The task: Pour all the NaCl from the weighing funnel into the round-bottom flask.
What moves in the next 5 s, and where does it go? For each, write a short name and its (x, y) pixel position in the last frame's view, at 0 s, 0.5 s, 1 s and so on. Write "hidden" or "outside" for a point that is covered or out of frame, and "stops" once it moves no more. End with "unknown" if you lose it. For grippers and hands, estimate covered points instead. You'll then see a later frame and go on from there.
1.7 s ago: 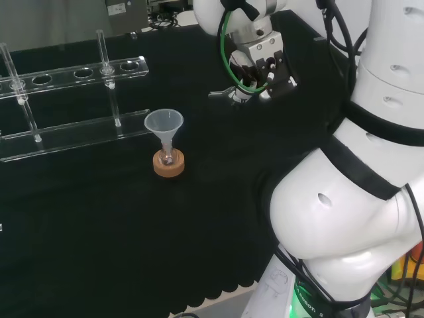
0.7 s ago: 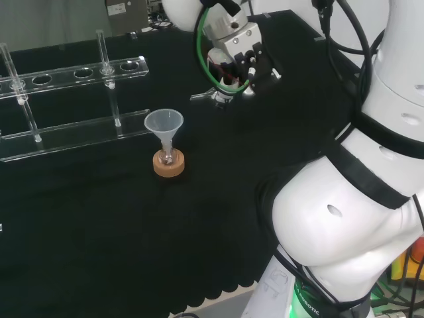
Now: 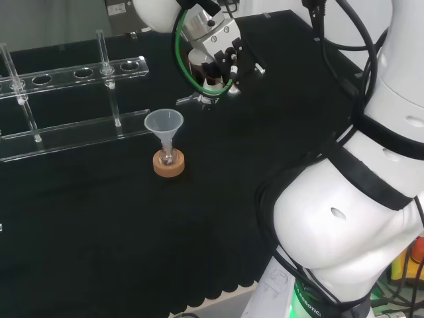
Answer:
clear glass weighing funnel: (197, 97) (191, 101) (186, 104) (183, 94) (183, 87) (188, 105) (185, 105) hidden hidden hidden hidden
robot's hand: (209, 97) (205, 100) (202, 103) (189, 87) (199, 83) (205, 102) (200, 101) (197, 100) (196, 98) (202, 94) (200, 91)

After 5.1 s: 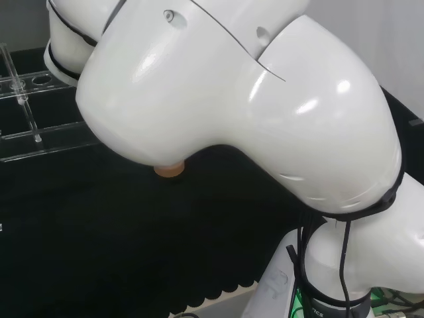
robot's hand: (200, 91) (201, 87) (202, 85) (200, 83) (197, 84) (196, 83) (195, 83) (192, 83) (189, 81) stops

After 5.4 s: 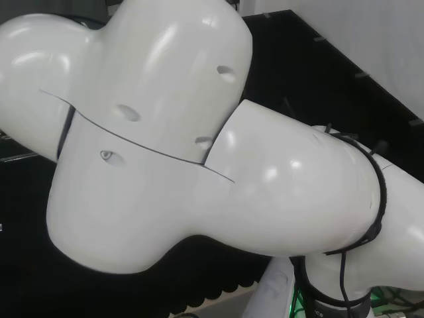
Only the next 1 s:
robot's hand: (186, 79) (190, 73) (197, 69)

